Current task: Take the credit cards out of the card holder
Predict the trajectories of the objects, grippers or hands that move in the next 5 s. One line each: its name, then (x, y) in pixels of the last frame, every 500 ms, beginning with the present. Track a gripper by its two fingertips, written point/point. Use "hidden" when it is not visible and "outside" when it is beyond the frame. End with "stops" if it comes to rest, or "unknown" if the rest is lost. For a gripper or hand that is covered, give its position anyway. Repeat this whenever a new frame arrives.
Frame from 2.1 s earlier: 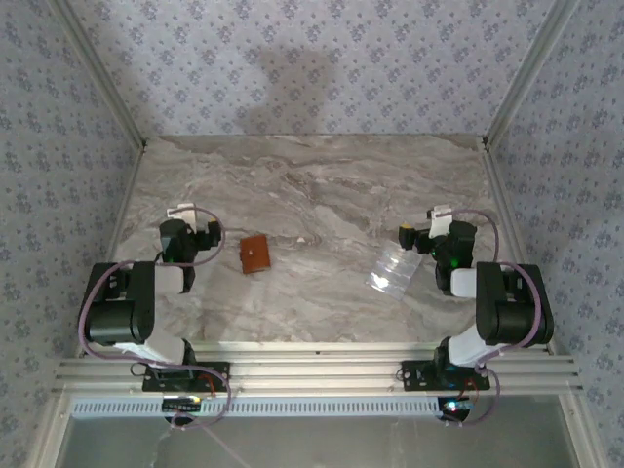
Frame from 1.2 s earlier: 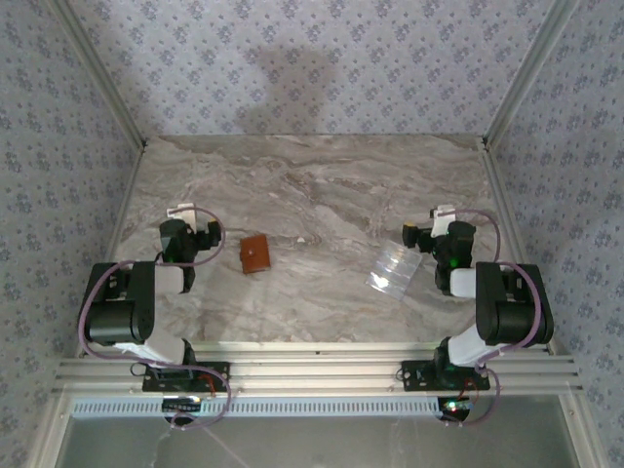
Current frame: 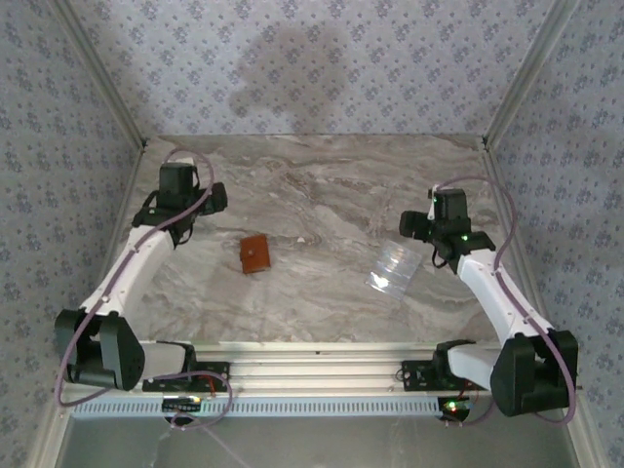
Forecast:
clear acrylic card stand: (394, 269) (394, 269) (394, 269) (394, 269) (392, 268) (381, 255) (342, 222) (326, 215) stops
robot's left gripper: (181, 199)/(217, 192) (188, 217)/(224, 212) (178, 224)/(215, 221) (177, 224)/(214, 220) (177, 224)/(215, 221) (178, 223)/(216, 220) (179, 224)/(216, 221) (180, 225)/(216, 222) (180, 226)/(217, 223) (217, 234)/(252, 231) (237, 250)/(269, 242)
robot's right gripper: (408, 220)/(438, 225) (413, 265)/(430, 272) (409, 272)/(419, 276) (409, 272)/(416, 275) (410, 274)/(412, 275) (405, 260)/(405, 260) (358, 216)/(358, 216) (343, 214)/(344, 214) (341, 214)/(346, 215) (344, 200)/(350, 200) (350, 209)/(356, 209)

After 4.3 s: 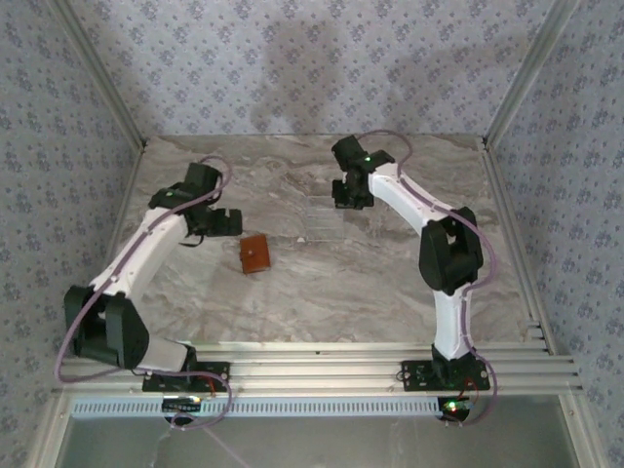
brown leather card holder: (254, 254) (255, 255) (256, 256) (257, 257) (294, 270) (317, 279) stops
robot's left gripper: (197, 229)/(233, 227) (235, 246)/(268, 239) (240, 254)/(270, 246) (244, 257)/(270, 250) (277, 266)/(304, 265) (305, 274)/(333, 274) (301, 267)/(328, 267) (302, 274)/(320, 274) (307, 280)/(318, 280) (313, 280)/(316, 281) (315, 280)/(316, 280)
robot's right gripper: (342, 205)/(348, 205) (348, 208)/(355, 208) (349, 211)/(355, 211) (350, 210)/(356, 210) (358, 227)/(365, 226) (364, 232)/(370, 232) (368, 240)/(376, 241) (353, 259)/(359, 261) (340, 261)/(347, 263) (327, 267)/(338, 271) (328, 268)/(331, 270)

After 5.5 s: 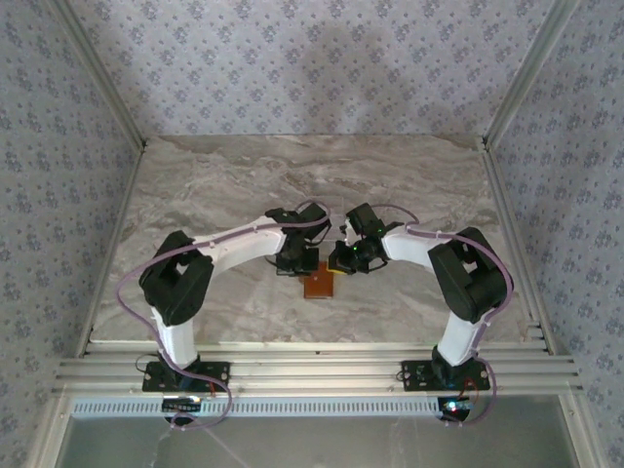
robot's left gripper: (303, 274)/(303, 274) (289, 280)/(290, 280) (291, 283)/(292, 282) (293, 282)/(294, 282) (293, 282)/(294, 282) (293, 282)/(294, 282) (293, 282)/(294, 282) (293, 282)/(293, 282) (292, 282)/(293, 282) (288, 282)/(288, 282) (280, 277)/(280, 277)
robot's right gripper: (330, 269)/(332, 269) (336, 268)/(351, 270) (316, 265)/(345, 265) (314, 275)/(345, 272) (315, 277)/(345, 274) (318, 272)/(349, 270) (316, 277)/(346, 275) (318, 276)/(348, 273) (328, 268)/(356, 267) (349, 269)/(359, 269) (342, 270)/(347, 270)

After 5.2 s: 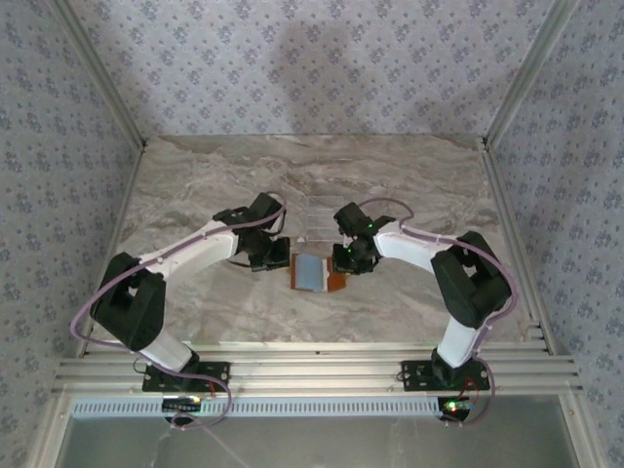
robot's left gripper: (285, 266)/(286, 266) (307, 261)/(307, 261) (311, 256)/(312, 256) (306, 258)/(307, 258) (272, 272)/(282, 270) (282, 239)/(295, 237) (312, 254)/(323, 253) (318, 280)/(324, 279) (294, 274)/(300, 273) (289, 278)/(292, 277) (296, 278)/(299, 277)
robot's right gripper: (337, 271)/(342, 271) (333, 270)/(345, 272) (355, 268)/(369, 271) (344, 266)/(362, 269) (334, 271)/(351, 274) (334, 273)/(351, 276) (334, 274)/(350, 276) (332, 273)/(349, 275) (332, 274)/(349, 276) (330, 274)/(349, 275) (321, 269)/(349, 269)

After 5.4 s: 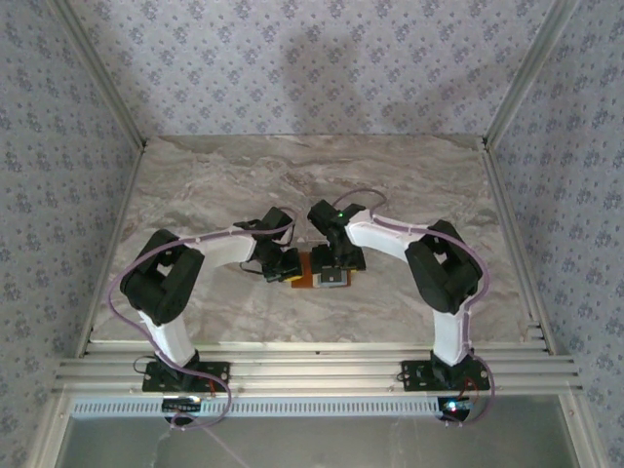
robot's left gripper: (297, 278)/(299, 277) (295, 278)/(299, 277) (291, 272)/(297, 270) (299, 265)/(304, 263) (283, 282)/(293, 280) (287, 255)/(296, 253) (313, 262)/(316, 261) (310, 275)/(312, 275) stops
robot's right gripper: (321, 272)/(350, 270) (325, 273)/(349, 272) (319, 273)/(346, 272) (325, 271)/(353, 271) (328, 271)/(353, 271) (330, 271)/(353, 272) (335, 268)/(351, 270) (333, 271)/(343, 272) (332, 273)/(340, 274) stops

